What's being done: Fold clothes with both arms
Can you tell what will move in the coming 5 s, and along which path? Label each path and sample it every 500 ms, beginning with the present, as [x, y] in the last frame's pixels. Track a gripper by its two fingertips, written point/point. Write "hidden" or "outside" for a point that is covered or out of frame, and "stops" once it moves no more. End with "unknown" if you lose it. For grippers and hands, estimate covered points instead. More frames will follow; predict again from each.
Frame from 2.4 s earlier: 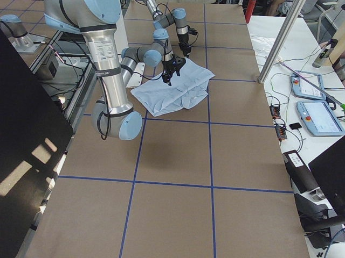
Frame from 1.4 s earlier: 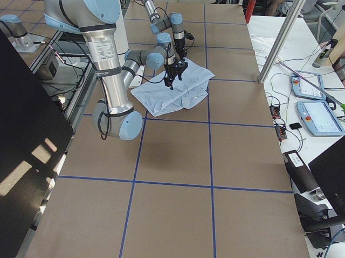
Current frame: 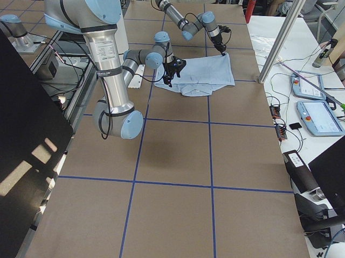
robot's left gripper: [224, 56]/[224, 56] [218, 51]/[220, 51] [215, 43]/[216, 44] [214, 42]/[216, 43] [214, 42]/[215, 43] [214, 42]/[215, 43] [214, 42]/[215, 42] [214, 41]/[215, 42] [212, 39]/[213, 39] [209, 36]/[211, 36] [209, 35]/[210, 36]
robot's right gripper: [179, 78]/[171, 87] [171, 75]/[166, 84] [162, 75]/[161, 84] [160, 77]/[164, 84] [160, 79]/[166, 85] [164, 81]/[170, 87] [163, 93]/[168, 99] [161, 91]/[166, 98] [169, 83]/[173, 90] [175, 81]/[179, 88] [180, 86]/[184, 93]

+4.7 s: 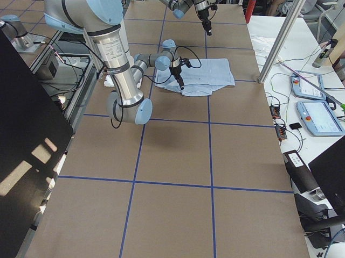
robot's left gripper: [209, 36]/[210, 36] [209, 35]/[210, 36] [209, 35]/[211, 36] [209, 35]/[210, 35] [209, 35]/[210, 35] [209, 35]/[210, 35] [209, 34]/[210, 34] [209, 34]/[210, 34] [209, 34]/[210, 34] [208, 34]/[210, 34] [196, 42]/[199, 42]
robot's right gripper: [178, 83]/[182, 90] [178, 89]/[182, 96] [174, 90]/[177, 98] [168, 80]/[165, 88] [164, 76]/[155, 84] [163, 78]/[153, 84] [163, 79]/[153, 85] [162, 80]/[153, 85] [158, 82]/[158, 82] stops

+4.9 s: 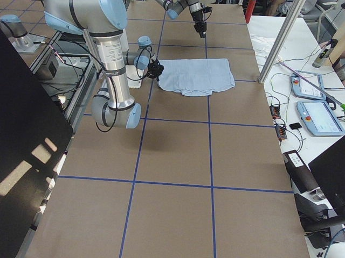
light blue shirt: [196, 76] [196, 76] [196, 76] [196, 76] [196, 76] [196, 76] [198, 76] [200, 76] [202, 76] [204, 76] [206, 76]
robot's left gripper: [202, 38]/[205, 38] [177, 52]/[181, 52] [162, 58]/[167, 58] [158, 60]/[162, 60] [155, 61]/[159, 62] [156, 62]/[158, 62] [158, 62]/[158, 62] [163, 57]/[163, 57] [175, 50]/[175, 50] [186, 44]/[186, 44] [197, 44]/[197, 44]
robot's right gripper: [158, 81]/[158, 81] [158, 80]/[158, 80] [158, 79]/[158, 79] [158, 79]/[158, 79] [158, 79]/[158, 79] [158, 79]/[158, 79] [158, 79]/[158, 79] [161, 74]/[161, 74] [173, 65]/[173, 65] [184, 62]/[184, 62] [199, 63]/[199, 63]

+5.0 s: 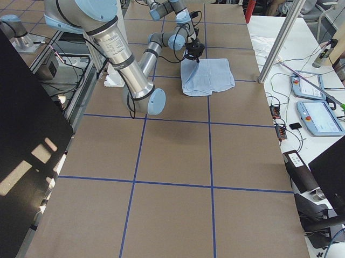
light blue shirt: [206, 76] [209, 75] [211, 75] stops
robot's left gripper: [197, 44]/[197, 44] [213, 47]/[213, 47] [222, 52]/[222, 52] [227, 53]/[227, 53] [229, 55]/[229, 55] [229, 56]/[229, 56] [230, 53]/[233, 53] [232, 43]/[235, 43] [225, 30]/[226, 31] [218, 17]/[217, 19] [212, 2]/[209, 5]
robot's right gripper: [199, 63]/[199, 63] [216, 64]/[216, 64] [224, 69]/[224, 69] [227, 74]/[227, 74] [229, 75]/[229, 75] [232, 73]/[229, 75] [239, 67]/[230, 75] [240, 80]/[232, 89] [241, 102]/[236, 113] [234, 129]/[234, 144] [222, 153]/[223, 170]

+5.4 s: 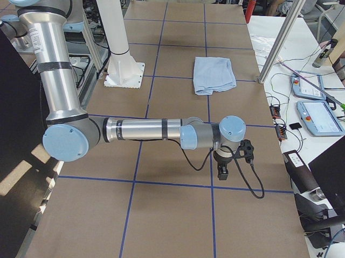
robot's left gripper: outside/[203, 1] outside stops
robot's right gripper: [217, 158]/[219, 176] [197, 163]/[198, 182] [186, 161]/[187, 180] [184, 160]/[186, 178] stops

